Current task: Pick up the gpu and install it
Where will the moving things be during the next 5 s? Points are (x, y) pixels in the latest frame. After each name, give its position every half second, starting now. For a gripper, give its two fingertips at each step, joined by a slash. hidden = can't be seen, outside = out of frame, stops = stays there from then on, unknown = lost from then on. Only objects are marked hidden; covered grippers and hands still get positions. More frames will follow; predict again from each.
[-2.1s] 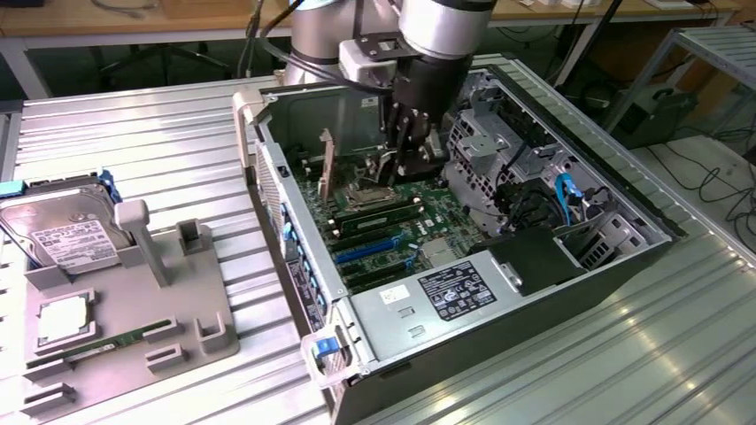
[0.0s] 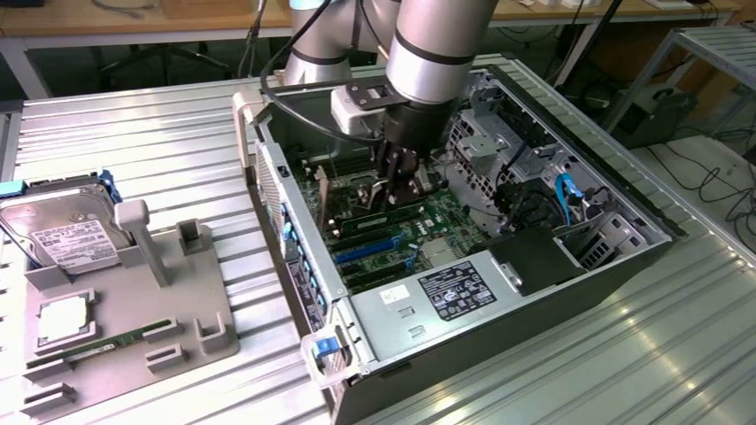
graphics card with metal bracket: (377, 198) (378, 203) (378, 206) (379, 208) (379, 211) (379, 215) (379, 218) (377, 220) (375, 224) (373, 227) (371, 229)
gripper: (382, 197)/(388, 207) (384, 202)/(390, 212) (385, 205)/(391, 216) (385, 208)/(391, 219) (386, 213)/(391, 223) (384, 214)/(390, 225) (385, 218)/(391, 228) (382, 220)/(388, 231) (381, 224)/(386, 234) (378, 227)/(383, 237) (375, 229)/(381, 240)

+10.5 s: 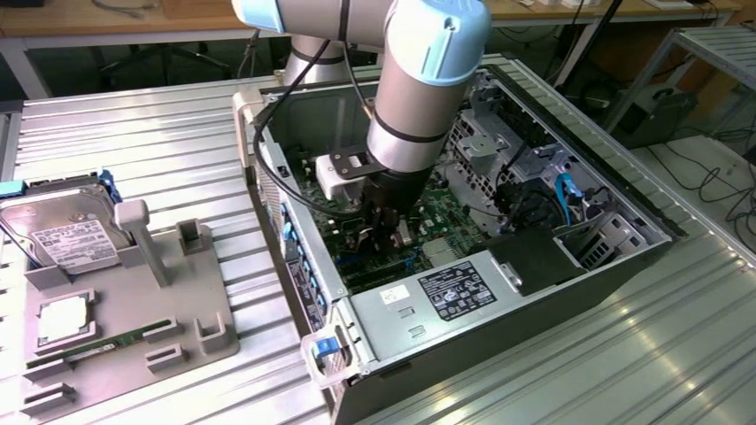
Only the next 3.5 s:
gripper: (370, 242)/(375, 252) (370, 241)/(375, 252) (370, 234)/(377, 249) (372, 224)/(380, 240) (375, 212)/(383, 228) (377, 214)/(382, 222) stops

